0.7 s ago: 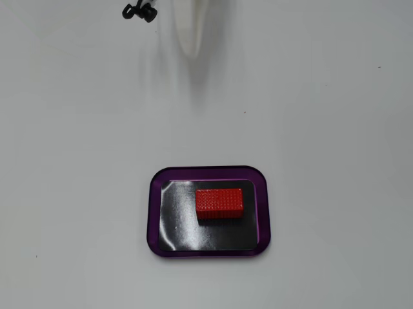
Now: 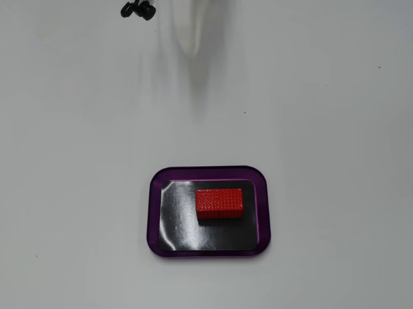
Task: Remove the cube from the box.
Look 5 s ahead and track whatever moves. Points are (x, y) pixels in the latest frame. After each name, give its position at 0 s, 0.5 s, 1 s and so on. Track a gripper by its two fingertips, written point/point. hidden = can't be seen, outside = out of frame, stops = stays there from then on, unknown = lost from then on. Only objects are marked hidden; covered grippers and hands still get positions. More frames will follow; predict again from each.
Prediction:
red block: (219, 203) (219, 203) (219, 203) (219, 203) (219, 203) (219, 203) (219, 199) (215, 138) (209, 90) (205, 89) (205, 96)
white robot gripper: (190, 53)/(194, 56) (189, 89)/(193, 93) (188, 125)/(192, 131) (234, 218)/(229, 177) (231, 227)/(227, 183) (228, 233)/(226, 188) (227, 221)/(226, 191) (225, 157)/(224, 135) (220, 106)/(220, 88) (215, 102)/(214, 86) (214, 108)/(213, 91)

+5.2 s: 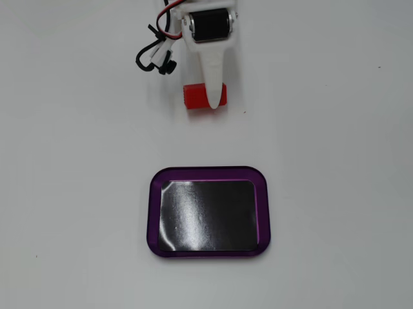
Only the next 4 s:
red block: (205, 96) (205, 96) (214, 118) stops
white robot gripper: (214, 108)/(213, 91) (214, 108)/(213, 91) (216, 113)/(213, 91) (160, 89)/(167, 84) outside outside (202, 51)/(213, 56) (209, 54)/(213, 56) (209, 53)/(212, 55)

